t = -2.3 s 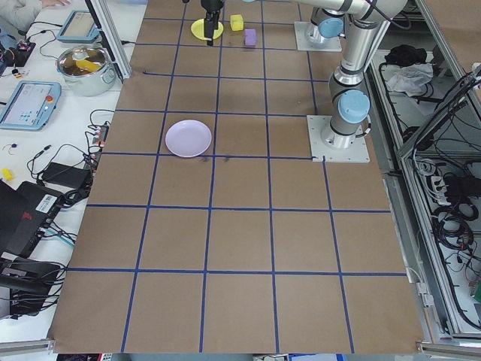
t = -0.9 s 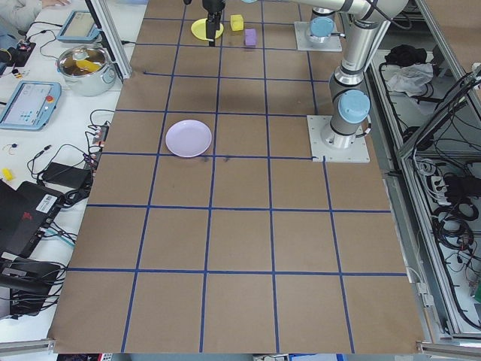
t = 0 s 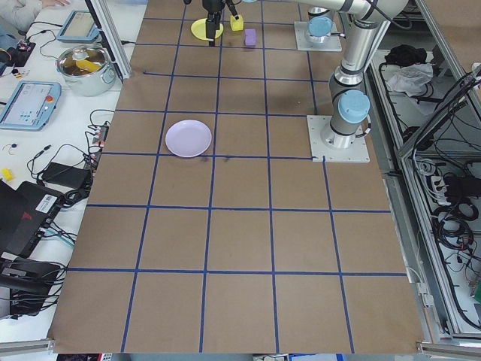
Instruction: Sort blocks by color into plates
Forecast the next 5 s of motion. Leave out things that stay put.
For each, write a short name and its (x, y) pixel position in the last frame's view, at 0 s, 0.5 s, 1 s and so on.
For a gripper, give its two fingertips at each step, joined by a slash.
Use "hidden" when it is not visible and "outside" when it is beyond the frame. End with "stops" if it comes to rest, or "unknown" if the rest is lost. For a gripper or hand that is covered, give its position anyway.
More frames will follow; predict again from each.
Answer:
yellow block: (237, 23) (237, 23) (235, 21) (229, 15) (223, 9) (217, 13) (211, 20) (207, 26) stops
robot's left gripper: (213, 45)/(218, 30) (213, 45)/(218, 31) (213, 45)/(217, 31) (213, 45)/(217, 31) (214, 43)/(218, 28) (215, 40)/(219, 25) (214, 40)/(219, 25) (214, 40)/(219, 25) (221, 33)/(226, 18) (222, 33)/(226, 17) (220, 44)/(223, 31)
robot's right gripper: (237, 20)/(233, 11) (237, 24)/(234, 16) (235, 23)/(234, 21) (231, 21)/(231, 20) (224, 5)/(224, 5) (210, 7)/(210, 6) (207, 20)/(205, 11) (212, 21)/(210, 13) (230, 16)/(229, 9) (245, 27)/(245, 21) (249, 36)/(248, 28)

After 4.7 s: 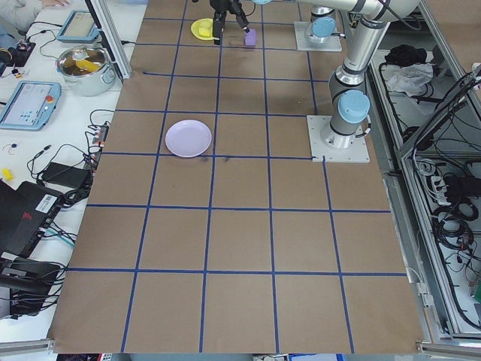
purple block: (250, 37) (248, 35) (246, 33) (244, 31) (238, 34) (235, 51) (235, 76) (238, 87) (236, 89) stops
robot's left gripper: (219, 40)/(223, 24) (222, 42)/(224, 29) (227, 36)/(228, 23) (231, 37)/(231, 24) (233, 31)/(233, 17) (236, 27)/(237, 13) (243, 22)/(243, 7) (250, 27)/(250, 13) (276, 28)/(274, 13) (277, 32)/(275, 17) (275, 35)/(273, 20)
robot's right gripper: (247, 32)/(247, 25) (250, 38)/(249, 30) (252, 39)/(252, 39) (247, 34)/(247, 34) (239, 33)/(239, 33) (236, 49)/(236, 49) (237, 74)/(237, 74) (239, 87)/(241, 80) (237, 86)/(239, 78) (227, 67)/(229, 60) (222, 36)/(220, 29)

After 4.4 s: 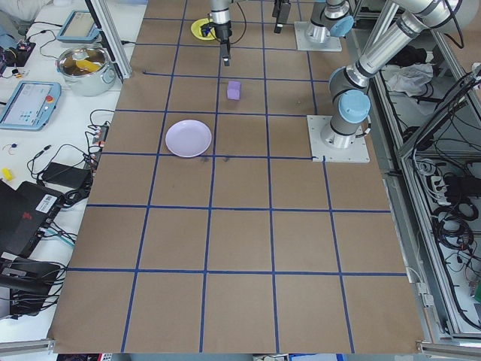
robot's left gripper: (277, 31)/(275, 17) (276, 35)/(274, 21) (254, 42)/(253, 26) (229, 63)/(231, 47) (219, 65)/(223, 51) (220, 67)/(224, 53) (226, 79)/(228, 65) (229, 87)/(229, 74) (230, 90)/(231, 77) (235, 93)/(236, 80) (236, 95)/(237, 82)
robot's right gripper: (229, 70)/(231, 64) (222, 40)/(220, 34) (224, 11)/(220, 2) outside stops

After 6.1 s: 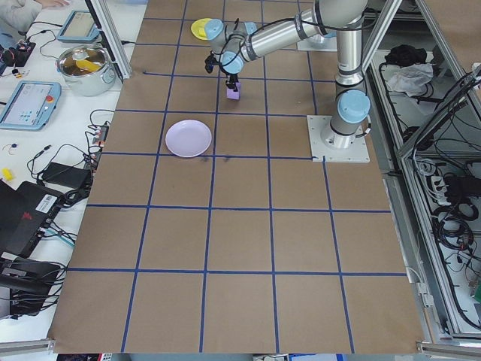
purple block: (234, 90) (216, 99) (198, 107) (188, 116) (186, 124) (184, 133) (183, 137) stops
robot's left gripper: (236, 89)/(236, 89) (226, 83)/(226, 83) (199, 95)/(199, 95) (190, 120)/(190, 120) (188, 128)/(188, 126) (184, 137)/(186, 122) (180, 136)/(183, 122) (182, 111)/(185, 97) (198, 64)/(198, 50) (219, 49)/(218, 35) (225, 51)/(223, 38)

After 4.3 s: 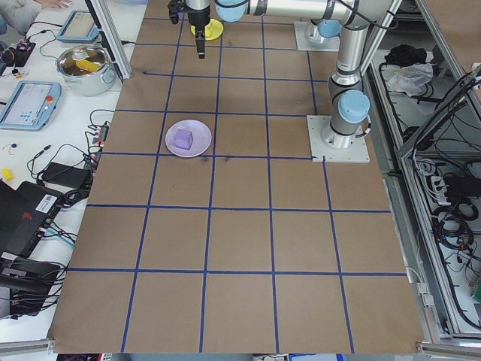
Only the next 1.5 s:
robot's left gripper: (211, 51)/(210, 37) (225, 51)/(223, 37) stops

